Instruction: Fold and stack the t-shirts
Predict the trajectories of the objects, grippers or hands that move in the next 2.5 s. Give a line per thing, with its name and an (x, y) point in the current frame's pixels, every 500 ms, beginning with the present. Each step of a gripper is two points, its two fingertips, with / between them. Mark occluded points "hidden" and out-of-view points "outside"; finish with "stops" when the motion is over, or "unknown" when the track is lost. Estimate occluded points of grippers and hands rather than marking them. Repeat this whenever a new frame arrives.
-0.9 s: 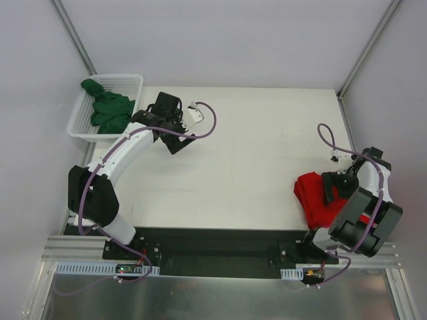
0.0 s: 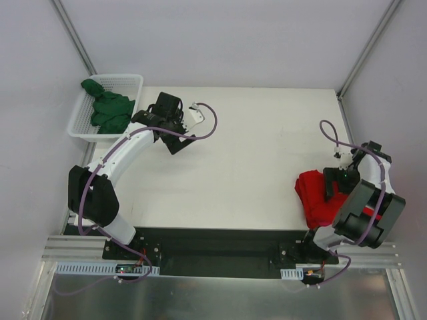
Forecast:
robot's left gripper: (167, 127)/(179, 148) (166, 127)/(179, 148) (137, 115)/(161, 121) (128, 110)/(154, 113) (131, 112)/(156, 116) (131, 113)/(156, 116)
robot's right gripper: (326, 199)/(350, 200) (338, 149)/(368, 145) (283, 134)/(305, 129) (268, 131)/(291, 121) (270, 137)/(293, 126) (270, 138)/(292, 127)

